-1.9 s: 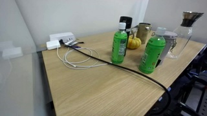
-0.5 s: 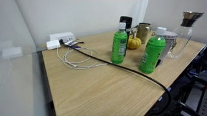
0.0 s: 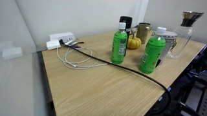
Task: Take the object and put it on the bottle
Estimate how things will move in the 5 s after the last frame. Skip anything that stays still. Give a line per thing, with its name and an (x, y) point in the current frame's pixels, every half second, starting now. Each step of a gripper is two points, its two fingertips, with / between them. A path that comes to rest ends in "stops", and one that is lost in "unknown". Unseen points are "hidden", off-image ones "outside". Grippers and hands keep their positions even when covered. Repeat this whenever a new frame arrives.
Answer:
gripper: outside outside outside outside outside outside (189, 11)/(172, 11) (187, 20)/(170, 20) (187, 19)/(170, 19) (181, 21)/(166, 19) (177, 24)/(164, 21)

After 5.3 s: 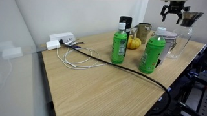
gripper: (177, 24)/(164, 21) (175, 26)/(164, 23) (169, 28)/(163, 24) (164, 33)/(161, 30) (162, 36)/(161, 32) (164, 39)/(164, 36) (164, 42)/(164, 39) (164, 44)/(163, 41) stops

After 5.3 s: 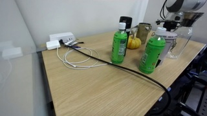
small metal stopper lid: hidden hidden hidden hidden hidden hidden hidden hidden (157, 16) (157, 8) hidden
gripper: (164, 45)/(164, 43) (163, 45)/(163, 43) (163, 45)/(163, 43) (162, 44)/(162, 43) (162, 44)/(162, 43) (162, 43)/(162, 43) (162, 42)/(162, 42) (163, 35)/(163, 35) (161, 22)/(161, 21) (156, 6)/(156, 5) outside

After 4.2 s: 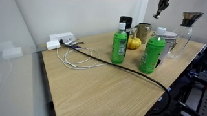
small metal stopper lid: (157, 16) (156, 3) hidden hidden hidden hidden hidden hidden (197, 0) (197, 3) (196, 8)
gripper: (158, 14)/(158, 14) (157, 0)/(157, 0) outside outside outside outside outside outside outside outside (201, 4)/(200, 4)

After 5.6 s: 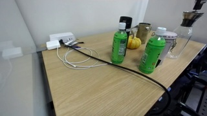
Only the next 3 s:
gripper: (197, 9)/(196, 9) (195, 12)/(194, 12) (193, 14)/(192, 14) (195, 15)/(190, 14) (192, 10)/(191, 10) (191, 3)/(191, 3) outside

